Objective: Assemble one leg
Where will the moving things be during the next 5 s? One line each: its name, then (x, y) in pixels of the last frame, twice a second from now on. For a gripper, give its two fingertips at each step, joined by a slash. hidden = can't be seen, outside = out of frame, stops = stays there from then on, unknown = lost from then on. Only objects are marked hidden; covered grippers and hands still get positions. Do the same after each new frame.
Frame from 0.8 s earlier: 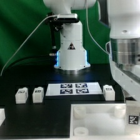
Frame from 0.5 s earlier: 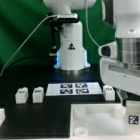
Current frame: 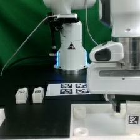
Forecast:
gripper: (121, 111)/outside (126, 112)/outside (129, 111)/outside (133, 111)/(135, 117) (137, 111)/(135, 117) (137, 108)/(137, 120) (133, 105)/outside (119, 109)/outside (124, 111)/outside (130, 111)/(139, 116) (137, 112)/(137, 118)

